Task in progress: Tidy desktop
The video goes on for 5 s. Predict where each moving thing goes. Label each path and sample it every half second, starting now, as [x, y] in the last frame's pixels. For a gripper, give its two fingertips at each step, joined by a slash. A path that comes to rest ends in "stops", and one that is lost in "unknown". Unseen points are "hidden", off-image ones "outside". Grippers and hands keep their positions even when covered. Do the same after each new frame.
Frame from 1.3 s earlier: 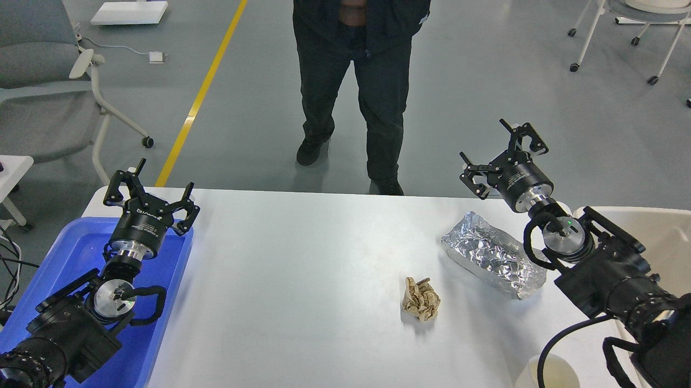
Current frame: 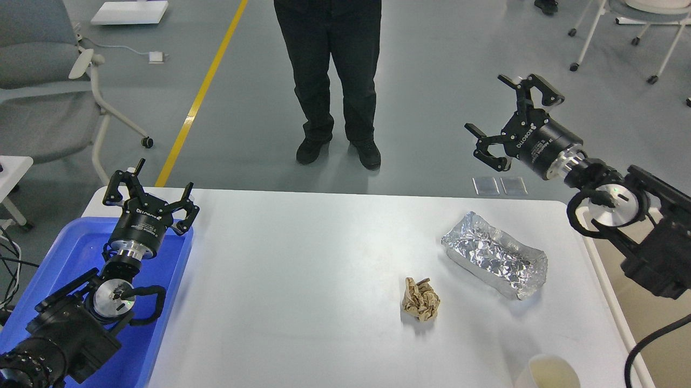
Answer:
white paper cup: [546, 377] [546, 377] [546, 377] [546, 377] [546, 377] [546, 377] [545, 377] [544, 377] [540, 379] [538, 376] [576, 351]
robot's right gripper: [506, 72]/[474, 116] [479, 87]/[470, 138] [477, 178]/[500, 202] [542, 270]/[578, 280] [577, 341]/[616, 347] [561, 356]/[599, 361] [554, 362]/[592, 366] [545, 368]/[581, 370] [543, 368]/[543, 368] [543, 369]/[543, 369] [571, 349]/[571, 349]

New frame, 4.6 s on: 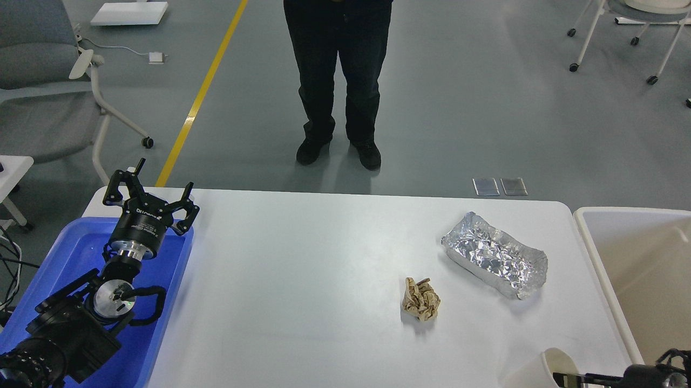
white paper cup: [539, 374] [585, 345] [636, 271] [679, 217] hidden hidden hidden [688, 266] hidden hidden hidden
robot's right gripper: [546, 369]/[546, 369] [584, 340]/[584, 340] [646, 262]/[646, 262] outside outside outside outside outside outside outside [641, 125]/[601, 163]

